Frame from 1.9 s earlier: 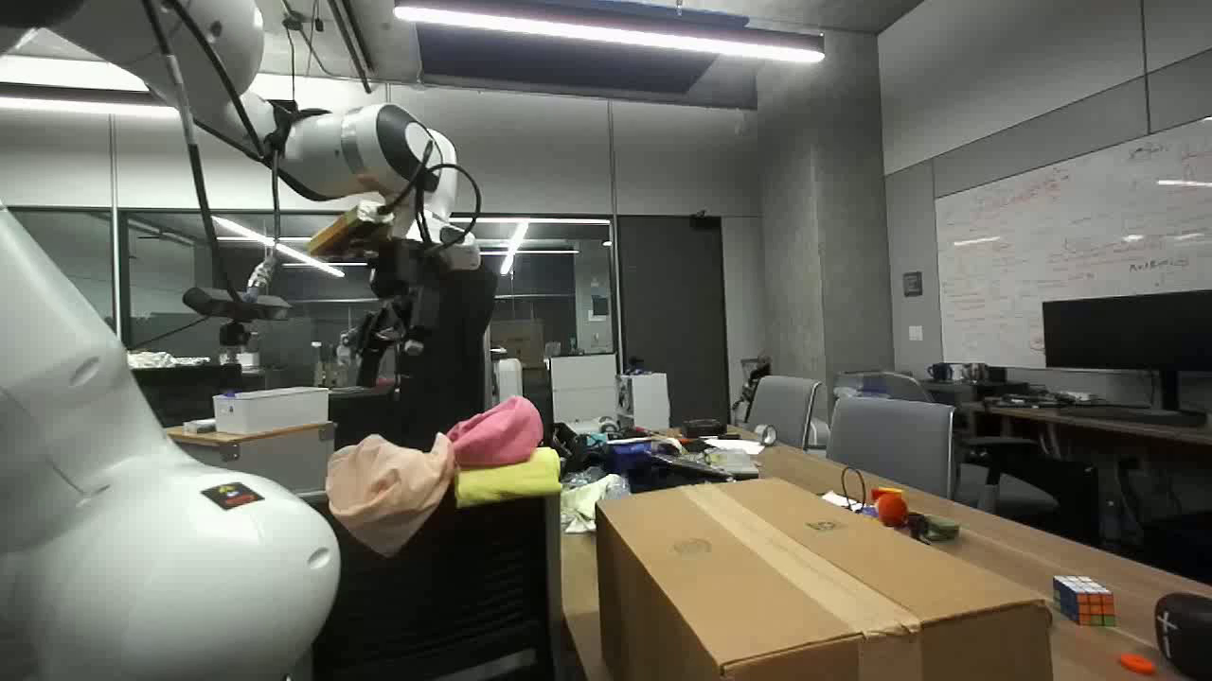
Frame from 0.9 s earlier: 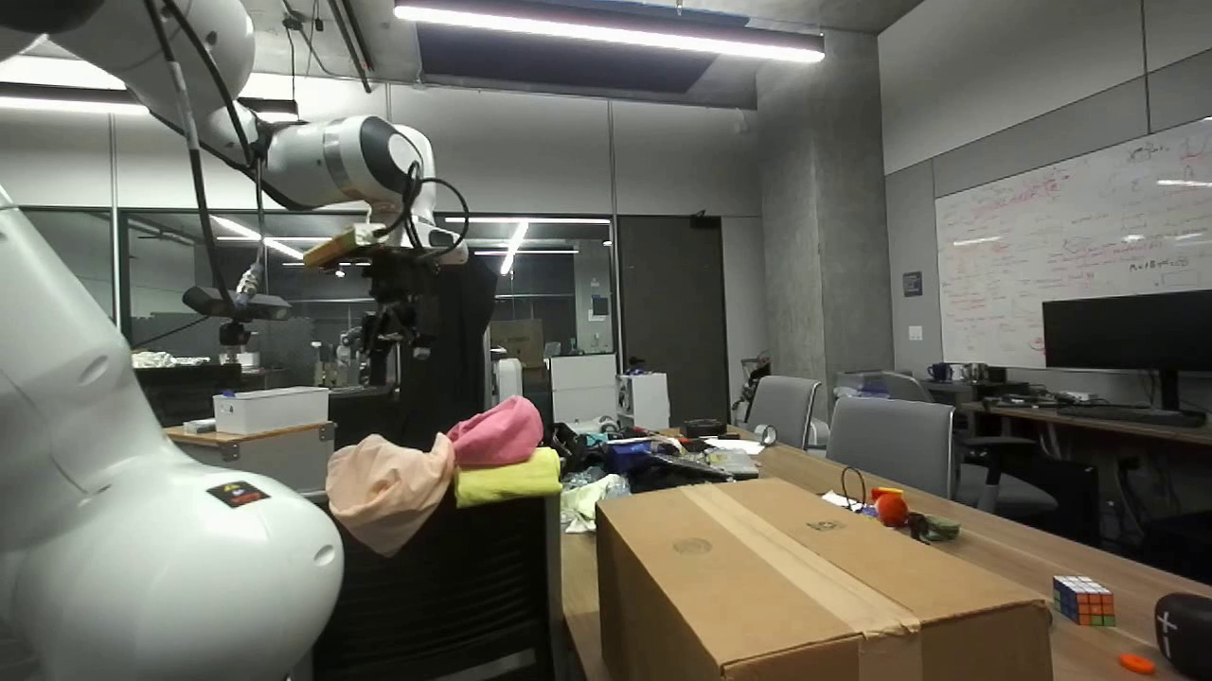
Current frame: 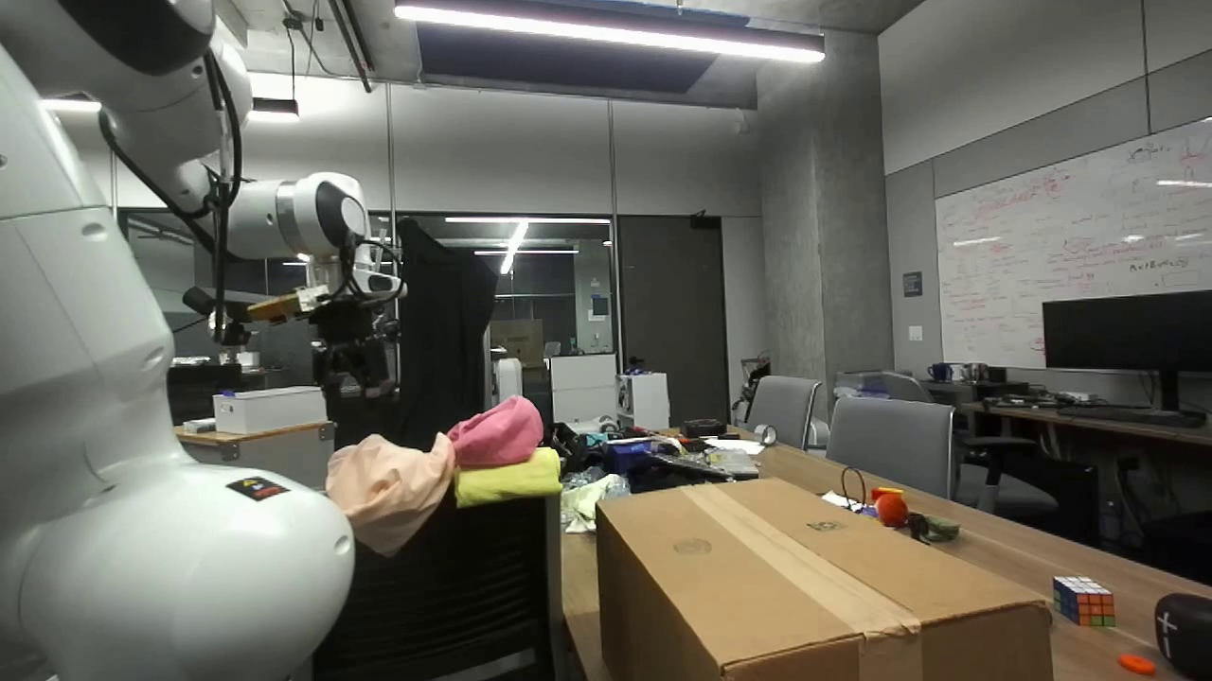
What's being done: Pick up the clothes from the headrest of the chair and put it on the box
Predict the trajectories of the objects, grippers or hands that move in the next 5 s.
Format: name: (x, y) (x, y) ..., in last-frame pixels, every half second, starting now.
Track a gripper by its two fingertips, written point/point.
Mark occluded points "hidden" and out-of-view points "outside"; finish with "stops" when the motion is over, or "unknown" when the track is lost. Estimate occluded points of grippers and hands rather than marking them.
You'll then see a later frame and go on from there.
peach cloth: (388, 490) (388, 490) (388, 491) (390, 492) (390, 492) (392, 488) (404, 428) (412, 364) (479, 334) (565, 318) (646, 323)
gripper: (373, 412)/(339, 414) (378, 433)/(345, 435) (390, 447)/(359, 451) (392, 452)/(369, 454) (386, 451)/(381, 452) (395, 442)/(392, 442) (404, 375)/(402, 375) (406, 307)/(403, 307) (464, 280)/(463, 280) (560, 257)/(559, 258) (646, 260)/(645, 261)

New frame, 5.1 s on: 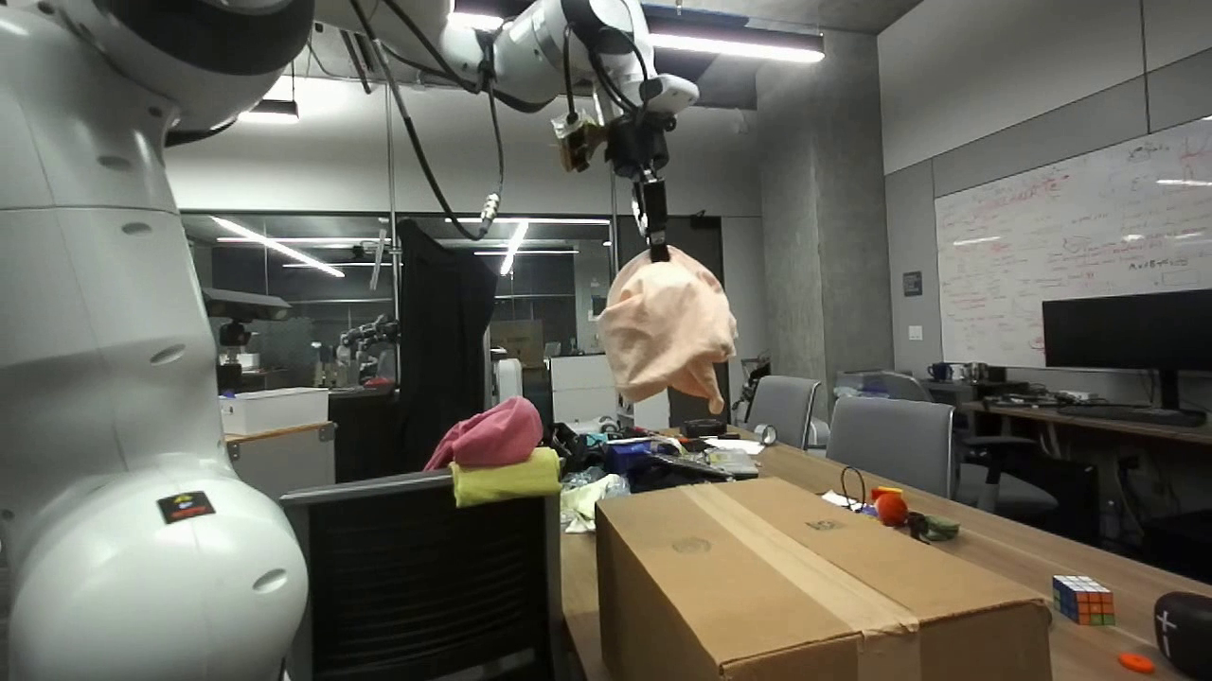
peach cloth: (667, 325) (693, 327) (697, 534) (697, 564) stops
gripper: (664, 262)/(663, 263) (690, 261)/(691, 262) (683, 259)/(685, 264) (593, 277)/(590, 287) (472, 303)/(458, 315) (480, 331)/(459, 345) (511, 363)/(491, 373) (504, 395)/(486, 401) (503, 429)/(487, 435) (499, 450)/(488, 455) (495, 438)/(492, 439)

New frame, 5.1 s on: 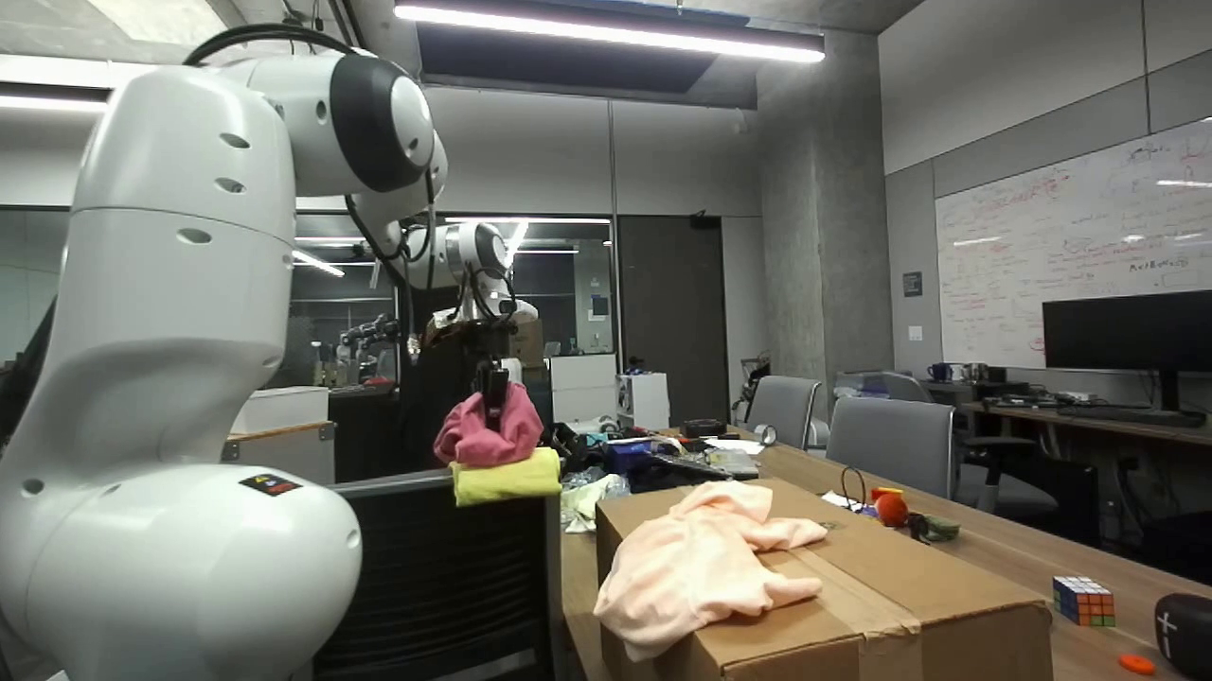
pink cloth: (489, 428) (495, 390) (531, 356) (611, 329) (666, 313) (674, 315) (676, 322) (688, 398) (695, 501) stops
gripper: (495, 430)/(493, 431) (501, 390)/(499, 391) (526, 361)/(524, 361) (618, 328)/(617, 329) (680, 319)/(680, 321) (679, 320)/(681, 321) (680, 311)/(684, 311) (677, 307)/(692, 307) (643, 314)/(665, 318) (509, 331)/(519, 337) (453, 370)/(450, 378)

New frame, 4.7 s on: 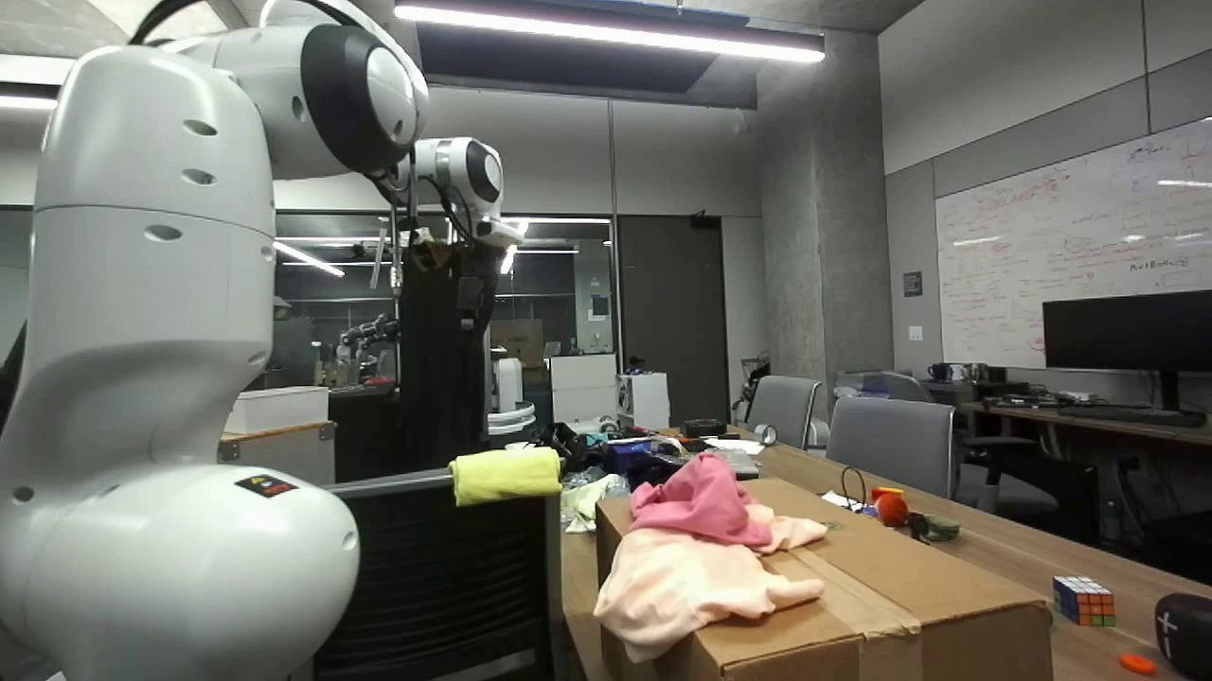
yellow folded towel: (506, 477) (506, 477) (506, 477) (506, 477) (506, 477) (506, 477) (508, 469) (514, 451) (520, 433) (562, 405) (627, 370)
gripper: (470, 344)/(474, 352) (453, 396)/(446, 404) (455, 443)/(446, 450) (455, 468)/(444, 474) (472, 466)/(456, 475) (476, 467)/(457, 476) (473, 469)/(461, 473) (470, 465)/(467, 466) (479, 451)/(476, 452) (525, 367)/(523, 368) (574, 349)/(572, 350)

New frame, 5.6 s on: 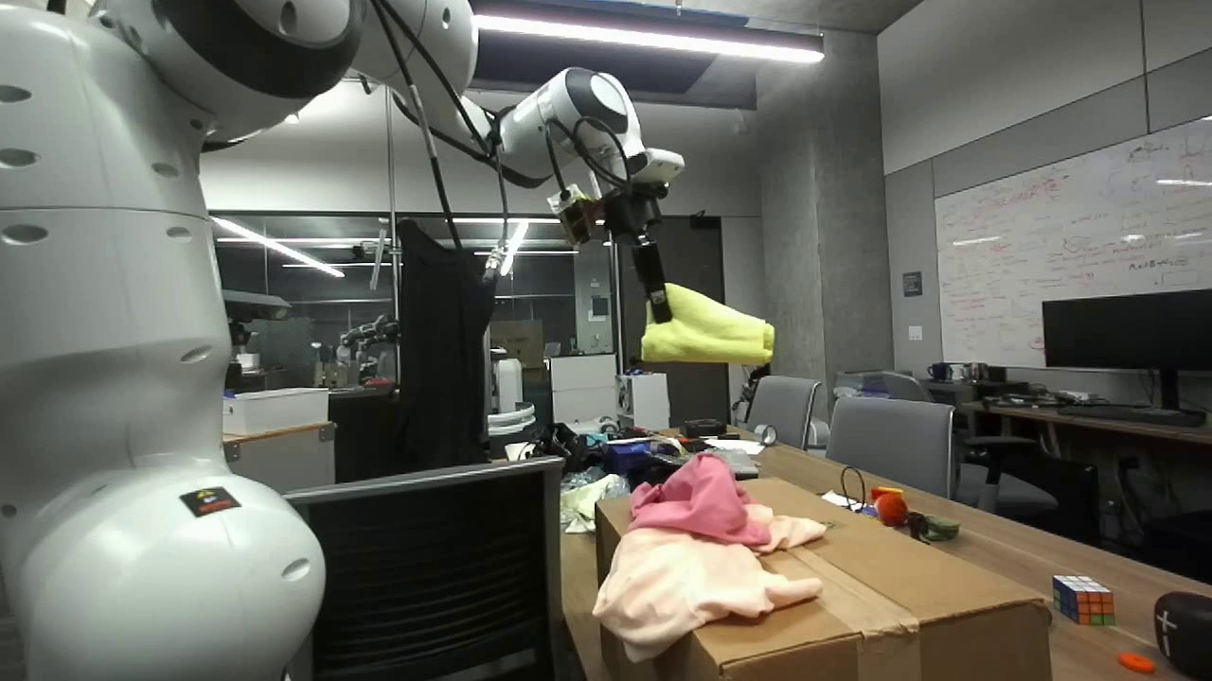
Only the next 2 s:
yellow folded towel: (705, 329) (726, 378) (737, 492) stops
gripper: (667, 319)/(666, 321) (683, 313)/(683, 316) (672, 308)/(675, 316) (576, 339)/(569, 344) (500, 370)/(479, 374)

